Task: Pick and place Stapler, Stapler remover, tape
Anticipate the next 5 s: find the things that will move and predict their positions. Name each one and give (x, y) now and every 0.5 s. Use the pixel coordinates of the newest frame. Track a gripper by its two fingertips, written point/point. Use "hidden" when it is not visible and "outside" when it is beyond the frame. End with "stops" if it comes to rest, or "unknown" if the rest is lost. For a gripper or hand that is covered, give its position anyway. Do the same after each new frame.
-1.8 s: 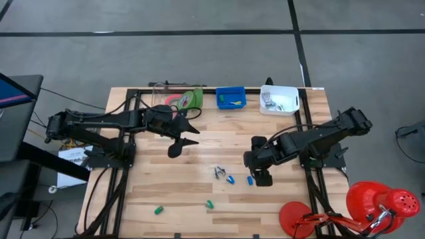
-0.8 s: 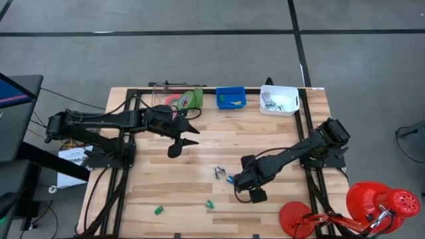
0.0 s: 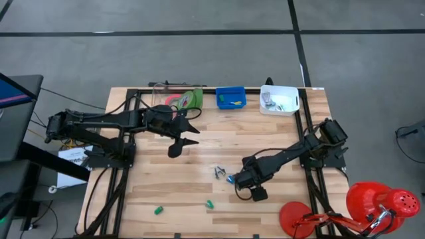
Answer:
blue wire nut: hidden hidden hidden hidden hidden (246, 141) (246, 119) (241, 104) hidden hidden hidden
robot's left gripper: (199, 134)/(198, 143) (199, 133)/(198, 142) (200, 133)/(199, 142) (200, 133)/(199, 142) (200, 133)/(199, 142) (200, 133)/(199, 142) (202, 128)/(202, 137) (202, 120)/(203, 129) (202, 118)/(203, 127) stops
robot's right gripper: (253, 189)/(248, 175) (253, 188)/(249, 175) (252, 187)/(249, 177) (252, 186)/(250, 178) (248, 176)/(247, 168) (244, 145)/(246, 137) (246, 123)/(249, 116) (235, 105)/(240, 98) (230, 95)/(235, 89) stops

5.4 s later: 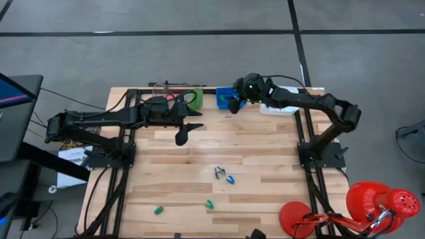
robot's left gripper: (202, 115)/(203, 124) (203, 116)/(204, 125) (204, 123)/(203, 133) (208, 136)/(206, 149) (208, 152)/(203, 166) (204, 150)/(200, 164) (194, 141)/(191, 155) (182, 129)/(180, 143) (180, 125)/(179, 139) stops
robot's right gripper: (225, 97)/(231, 89) (222, 120)/(227, 111) (228, 154)/(231, 144) (231, 168)/(235, 157) (235, 172)/(239, 161) (236, 177)/(239, 165) (230, 175)/(234, 164) (218, 170)/(224, 162) (221, 167)/(227, 161) (219, 177)/(225, 170) (220, 174)/(224, 169)

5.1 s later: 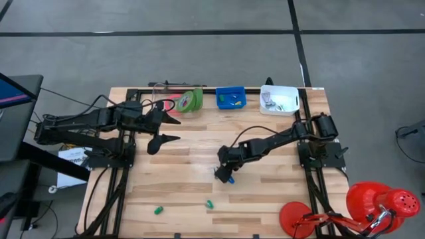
metal screws: (218, 172) (218, 172) (218, 172) (216, 172) (213, 170) (216, 142) hidden hidden hidden hidden hidden
robot's right gripper: (220, 174)/(224, 169) (221, 172)/(223, 170) (222, 171)/(222, 170) (222, 170)/(222, 170) (217, 167)/(217, 167) (220, 141)/(220, 141) (241, 114)/(241, 114) (270, 101)/(270, 101) (282, 95)/(282, 95) (286, 92)/(286, 92) (279, 95)/(287, 91)

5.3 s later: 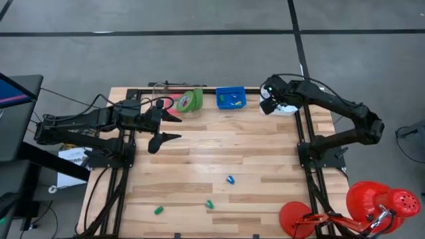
robot's right gripper: (271, 100)/(280, 95) (256, 126)/(263, 118) (240, 156)/(244, 146) (232, 181)/(235, 170) (229, 189)/(233, 178) (229, 187)/(233, 175) (227, 185)/(231, 173) (228, 185)/(232, 174) (229, 185)/(232, 173) (229, 186)/(232, 175) (231, 184)/(233, 179)

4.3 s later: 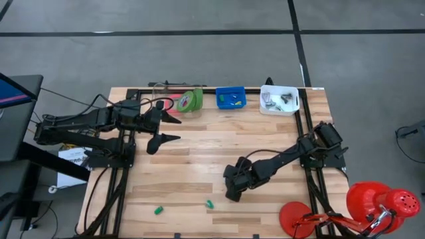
pair of blue wire nuts: hidden hidden hidden hidden hidden hidden hidden (233, 84) hidden hidden (227, 100)
robot's right gripper: (228, 185)/(232, 174) (230, 185)/(233, 176) (232, 183)/(233, 180) (229, 181)/(230, 178) (223, 163)/(224, 161) (225, 134)/(227, 132) (234, 101)/(235, 99) (233, 87)/(235, 86) (231, 94)/(233, 92) (227, 95)/(233, 89) (230, 104)/(234, 97)

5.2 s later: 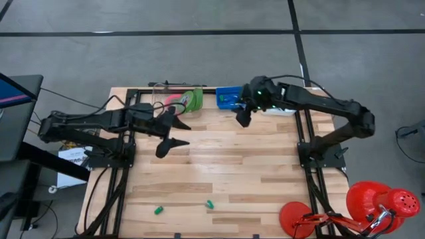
robot's left gripper: (191, 130)/(189, 143) (191, 134)/(188, 148) (189, 149)/(183, 164) (189, 161)/(181, 176) (197, 174)/(189, 189) (198, 185)/(190, 199) (208, 197)/(200, 209) (210, 201)/(202, 212) (211, 202)/(204, 213) (213, 199)/(205, 210) (212, 200)/(206, 210)
robot's right gripper: (231, 109)/(235, 102) (230, 124)/(232, 116) (227, 138)/(229, 132) (230, 142)/(232, 135) (234, 144)/(236, 137) (244, 140)/(246, 133) (246, 134)/(249, 127) stops

